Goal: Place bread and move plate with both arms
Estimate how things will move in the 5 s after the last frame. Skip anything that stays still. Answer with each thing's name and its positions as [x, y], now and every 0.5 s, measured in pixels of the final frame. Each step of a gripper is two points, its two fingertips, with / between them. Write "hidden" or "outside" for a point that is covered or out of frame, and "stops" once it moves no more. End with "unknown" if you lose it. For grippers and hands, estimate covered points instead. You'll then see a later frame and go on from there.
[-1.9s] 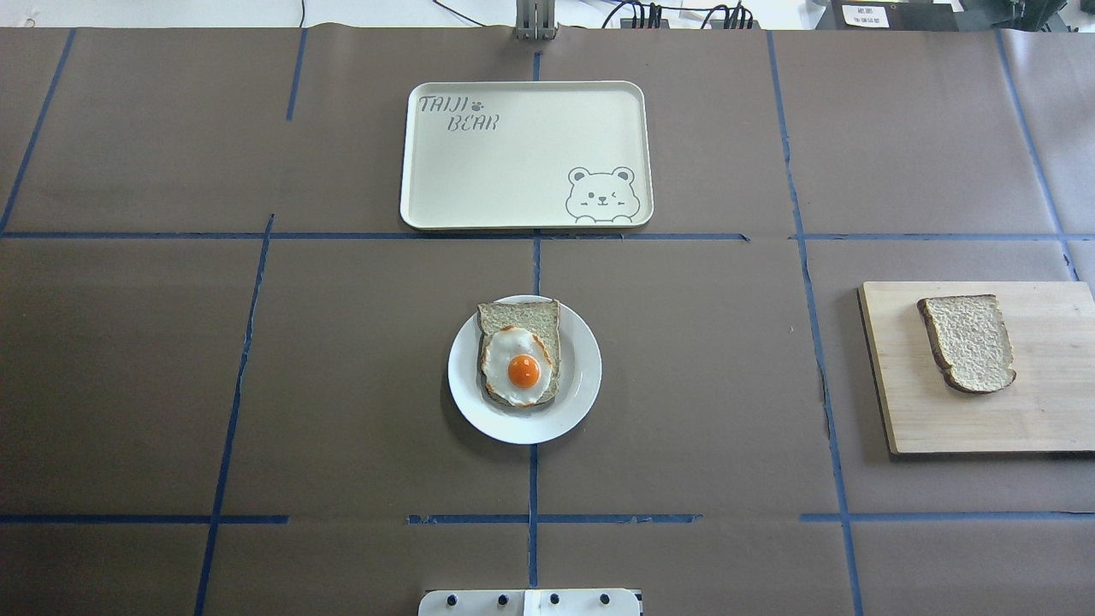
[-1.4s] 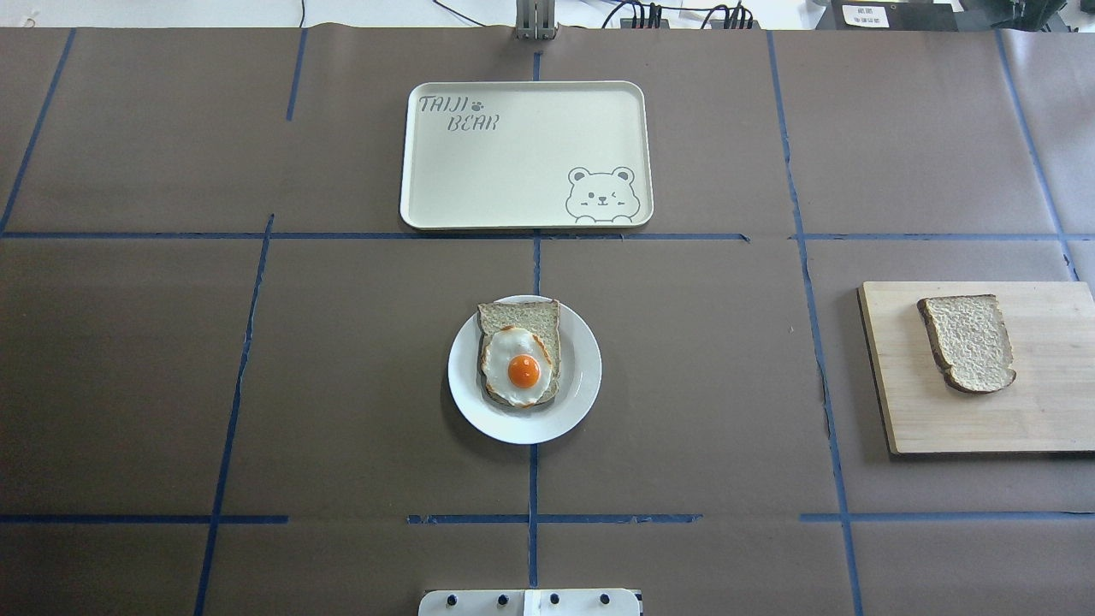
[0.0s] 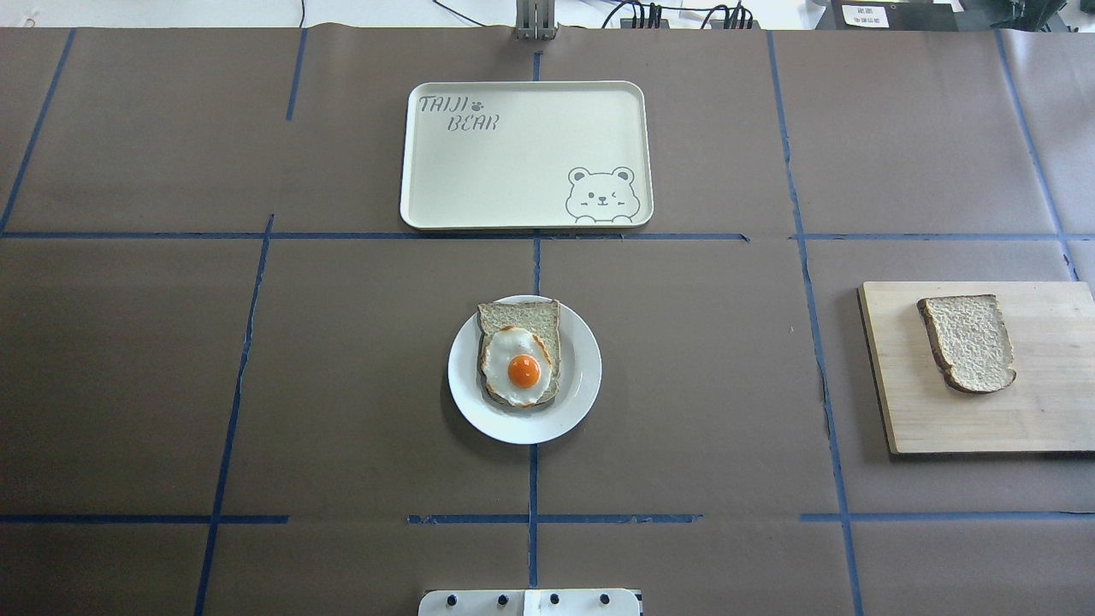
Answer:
plain bread slice: [968, 342] [968, 342] [968, 342] [971, 343] [975, 343] [972, 342] [957, 333] [922, 300] [877, 251] [814, 218] [643, 284]
robot's right gripper: outside [1014, 323]/[1075, 328] [979, 332]/[1037, 337] [980, 335]/[1027, 339] [986, 336]/[1020, 339] [997, 337]/[1005, 338] [992, 327]/[996, 328] [994, 302]/[995, 302] [970, 257]/[971, 258] [821, 180]/[822, 181] [620, 241]/[621, 242]

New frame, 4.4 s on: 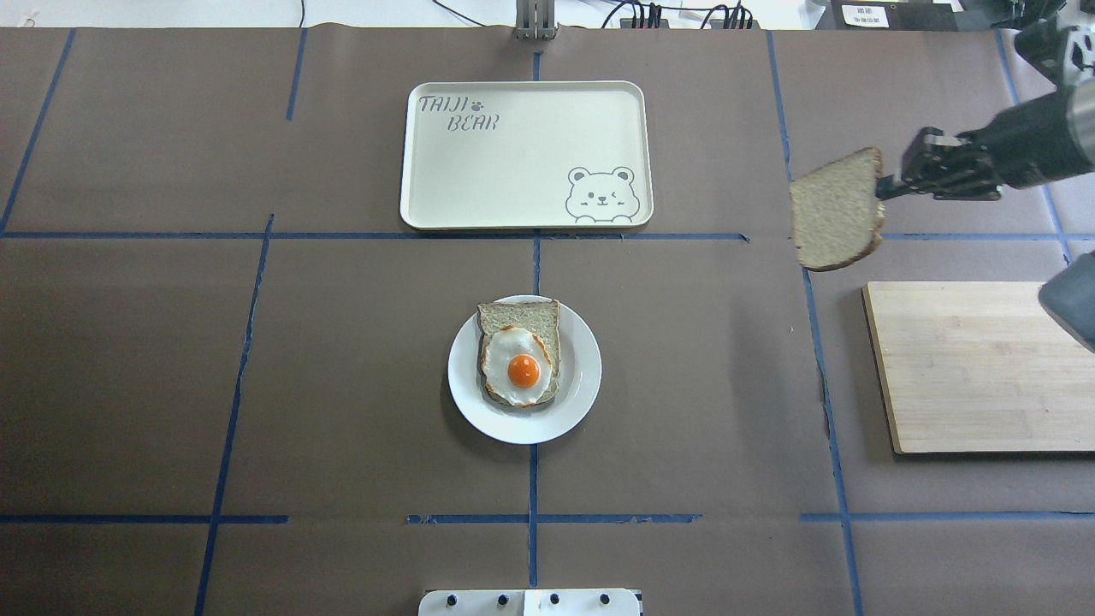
plain bread slice: [837, 209] [666, 275] [505, 337] [511, 337] [516, 337] [522, 338] stops
robot's left gripper: outside outside outside outside outside outside outside outside outside/[47, 206] [213, 278]/[258, 243] [369, 336]/[400, 294]
robot's right gripper: [848, 185]/[849, 185] [644, 226]/[644, 226] [533, 323]/[533, 323] [529, 340]/[530, 340] [545, 331]/[546, 331] [562, 320]/[563, 320] [550, 299]/[597, 305] [638, 234]/[703, 241] [786, 204]/[857, 192] [959, 200]/[1027, 183] [1061, 207]/outside

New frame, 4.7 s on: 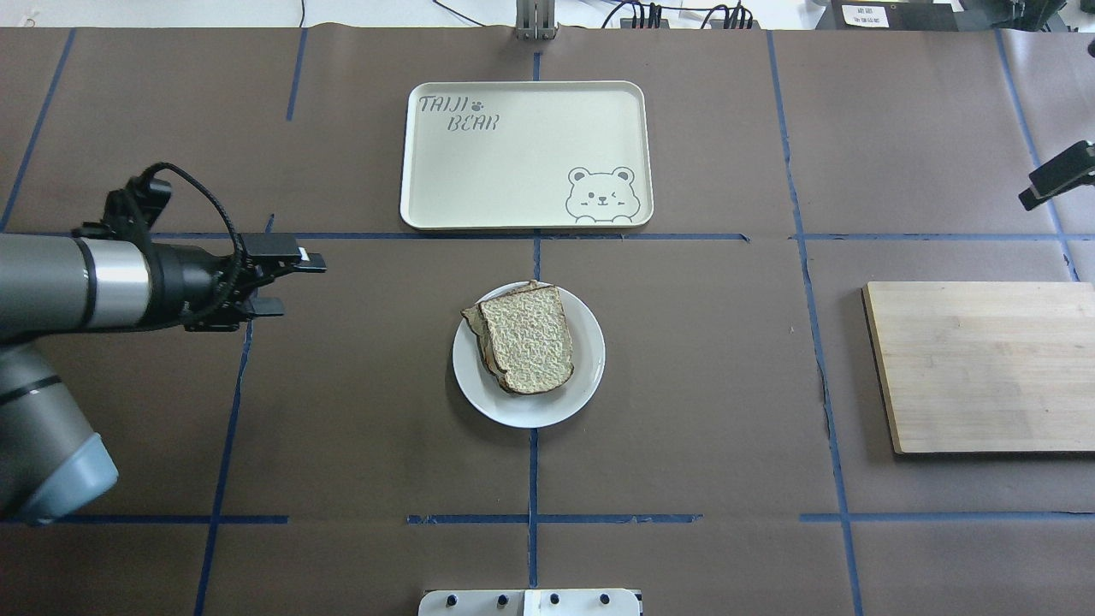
plain bread slice: [527, 339] [527, 339] [527, 339] [527, 339] [528, 339] [537, 339] [562, 321] [577, 244] [569, 195] [554, 154] [542, 124]
white round plate: [529, 354] [529, 354] [529, 354] [529, 354] [529, 354] [533, 353] [546, 336] [559, 263] [552, 214] [540, 174] [531, 143]
bread slice with egg topping: [517, 337] [517, 337] [517, 337] [517, 337] [517, 337] [521, 336] [532, 320] [541, 247] [534, 202] [524, 165] [516, 137]
fried egg: hidden hidden hidden hidden hidden [529, 347] [541, 332] [552, 258] [546, 210] [536, 170] [526, 140]
robot's left gripper: [284, 304]/[322, 264] [406, 358]/[434, 318] [445, 379]/[468, 351] [470, 398]/[486, 380] [483, 403]/[497, 387] [492, 397]/[497, 391] [510, 374]/[512, 372] [524, 302]/[526, 299] [539, 210]/[540, 208] [523, 183]/[524, 180] [517, 181]/[519, 176]
robot's right gripper: [1021, 203]/[1087, 187] [1067, 210]/outside [1073, 217]/outside [1073, 218]/outside [1075, 219]/outside [1077, 221]/outside [1083, 224]/outside [1093, 230]/outside stops

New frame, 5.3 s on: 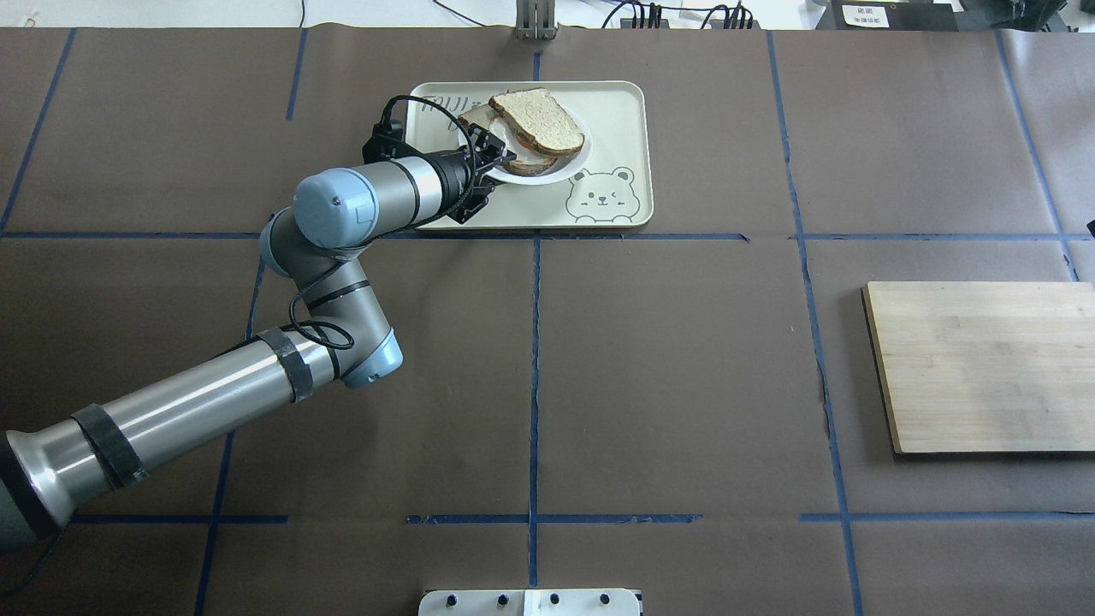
robot's left gripper: [506, 170]/[510, 157] [404, 162]/[423, 105] [245, 115]/[271, 56] [37, 71]/[67, 21] outside outside outside outside outside stops

